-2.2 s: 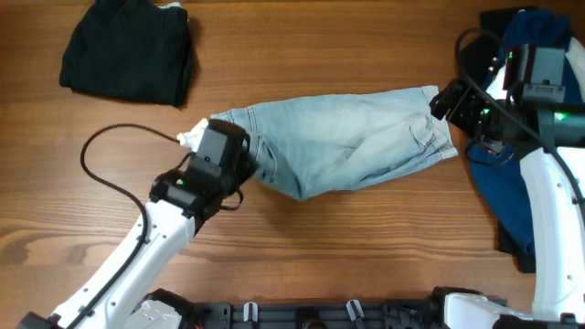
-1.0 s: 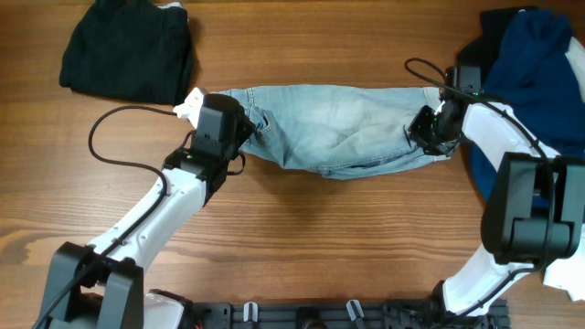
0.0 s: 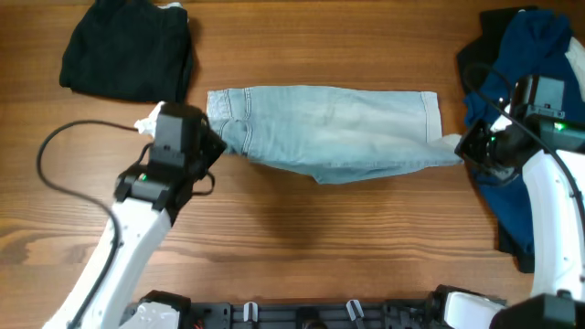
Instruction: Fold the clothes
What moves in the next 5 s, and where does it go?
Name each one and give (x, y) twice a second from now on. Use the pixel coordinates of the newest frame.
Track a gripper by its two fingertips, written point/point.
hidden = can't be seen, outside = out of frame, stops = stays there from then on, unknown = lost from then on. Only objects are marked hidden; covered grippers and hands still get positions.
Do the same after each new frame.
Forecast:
light blue denim shorts: (327, 131) (336, 128) (332, 121) (331, 120) (331, 120) (331, 120) (335, 121) (344, 134) (344, 134) (307, 126) (303, 126)
robot's left gripper: (210, 137)/(210, 136) (210, 82)/(234, 54) (195, 102)/(234, 82) (201, 121)/(239, 106) (200, 126)/(239, 111) (200, 126)/(239, 111) (200, 127)/(239, 112) (200, 127)/(239, 112) (225, 118)/(259, 121) (193, 149)/(216, 139) (181, 147)/(218, 133)
robot's right gripper: (463, 151)/(464, 152) (437, 82)/(455, 95) (418, 106)/(453, 127) (403, 132)/(420, 142) (414, 135)/(425, 144) (419, 139)/(419, 139) (435, 138)/(435, 139) (428, 153)/(461, 178) (409, 117)/(444, 135) (397, 113)/(430, 129) (397, 128)/(400, 129)

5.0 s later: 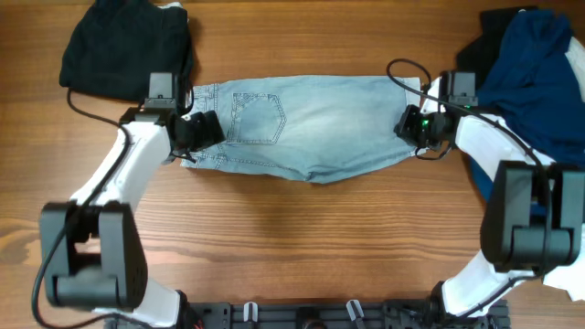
light blue denim shorts: (303, 126) (303, 126) (303, 126) (294, 131) (292, 136) (328, 137) (322, 131) (290, 131) (297, 135) (311, 145) (312, 141)
robot's left gripper: (181, 147)/(218, 133) (178, 140)/(215, 130) (197, 131)/(209, 128) (187, 104)/(189, 104) (212, 89)/(214, 89) (290, 88)/(292, 88) (247, 81)/(248, 81) (216, 81)/(219, 81) (233, 79)/(235, 79) (326, 116)/(327, 116) (317, 120)/(356, 123)
robot's right gripper: (397, 128)/(400, 129) (397, 129)/(402, 132) (397, 129)/(402, 132) (390, 128)/(393, 130) (386, 130)/(389, 132) (384, 124)/(386, 125) (386, 124)/(388, 126) (371, 128)/(373, 130) (365, 132)/(366, 133) stops

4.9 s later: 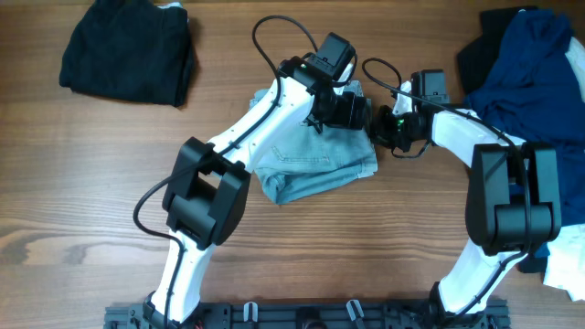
light blue denim shorts: (313, 142) (312, 140) (300, 136) (288, 131) (262, 112) (174, 47) (86, 39) (111, 55) (118, 48) (127, 49) (123, 49)
robot's left gripper: (325, 119)/(362, 122) (279, 96)/(320, 100) (339, 136)/(365, 168) (344, 144)/(357, 167) (296, 99)/(300, 102) outside outside outside (143, 12)/(188, 15) (143, 72)/(147, 71) (150, 74)/(154, 73)
robot's right gripper: (364, 132)/(365, 132) (375, 105)/(400, 124) (432, 95)/(461, 121) (432, 96)/(462, 121) (433, 96)/(463, 121) (433, 96)/(463, 121) (433, 97)/(463, 122) (428, 97)/(458, 120) (423, 100)/(455, 123) stops

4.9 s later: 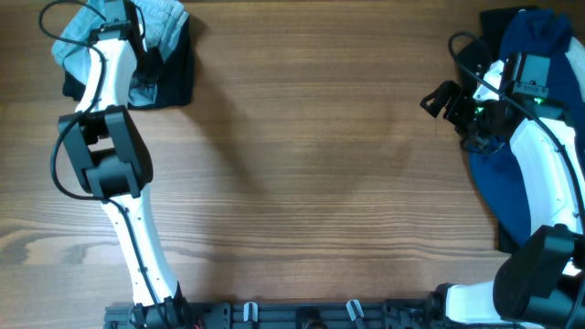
robot's left gripper: (152, 78)/(152, 78) (82, 3)/outside (86, 8)/outside (86, 8)/outside (87, 8)/outside (87, 8)/outside (87, 8)/outside (95, 1)/outside (120, 88)/(178, 82) (145, 168)/(197, 168) (137, 163)/(190, 165)
robot's right gripper: (423, 102)/(454, 125) (439, 81)/(481, 93) (472, 93)/(512, 120) (480, 96)/(540, 103) (393, 177)/(442, 160) (397, 177)/(446, 163) stops

